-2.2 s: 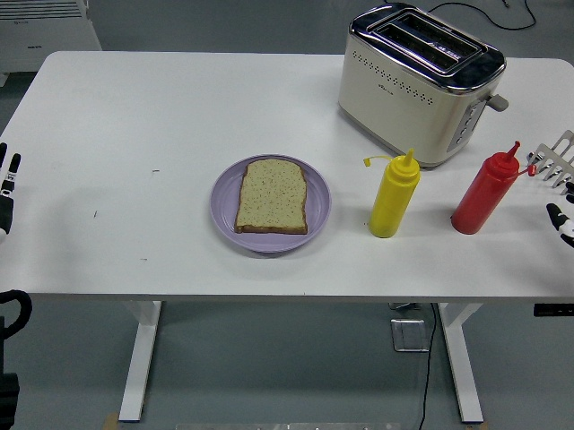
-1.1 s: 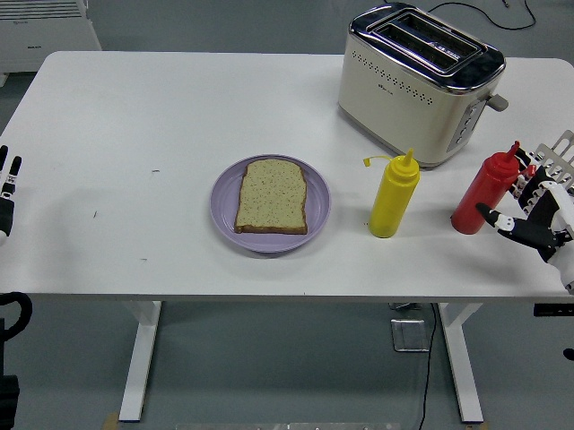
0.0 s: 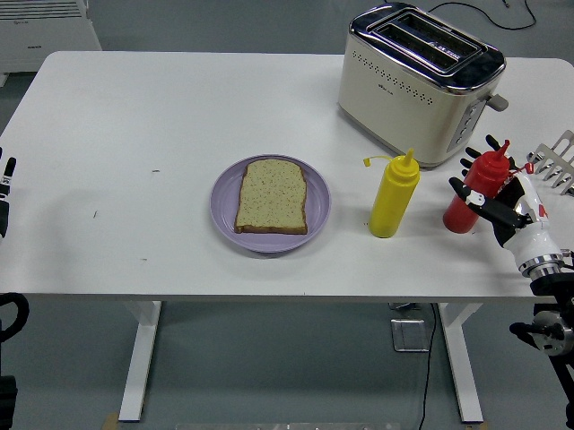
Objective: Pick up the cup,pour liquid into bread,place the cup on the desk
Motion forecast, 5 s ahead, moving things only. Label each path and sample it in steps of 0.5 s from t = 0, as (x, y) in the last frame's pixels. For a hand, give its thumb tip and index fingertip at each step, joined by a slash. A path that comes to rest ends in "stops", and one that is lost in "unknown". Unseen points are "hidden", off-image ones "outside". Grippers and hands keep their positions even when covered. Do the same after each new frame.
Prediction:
red squeeze bottle: (478, 189) (480, 186) (487, 182) (503, 178) (525, 165) (556, 127) (533, 65) (440, 38) (386, 53) (373, 70) (363, 65)
right hand: (452, 180)/(489, 137) (455, 170)/(483, 139) (464, 162)/(483, 145) (482, 152)/(497, 149) (509, 133)/(518, 135) (539, 88)/(546, 88) (498, 44)/(508, 37) (404, 48)/(415, 13) (360, 79)/(360, 30) (351, 102)/(339, 56) (344, 97)/(326, 51)

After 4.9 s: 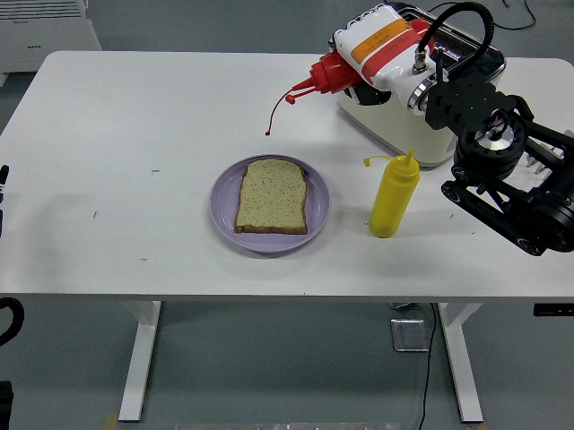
red squeeze bottle: (368, 58) (356, 80) (362, 77) (411, 22) (495, 23) (555, 79) (571, 121) (561, 138) (539, 159) (516, 175) (491, 185)
right hand: (346, 90)/(331, 43) (339, 112)/(320, 68) (340, 109)/(326, 65) (371, 43)/(378, 1) (454, 13)/(458, 7) (533, 40)/(541, 45) (561, 76)/(568, 81) (546, 97)/(554, 103) (520, 125)/(528, 130) (494, 143)/(502, 148) (468, 153)/(476, 158)

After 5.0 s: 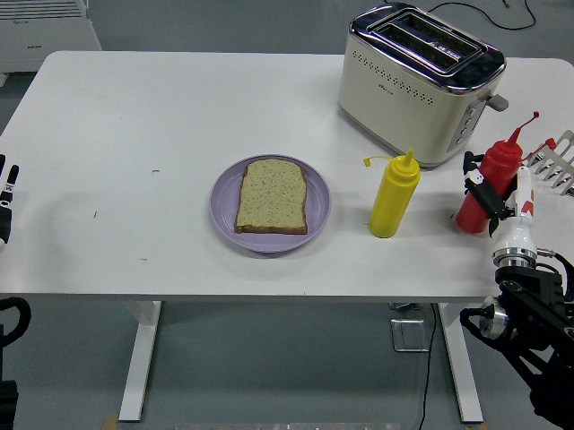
red squeeze bottle: (491, 185) (487, 187) (486, 193) (483, 197) stops
right hand: (468, 153)/(476, 158) (468, 158)/(475, 159) (467, 163)/(474, 152) (451, 183)/(496, 145) (475, 200)/(519, 159) (530, 209)/(559, 168) outside outside outside outside outside

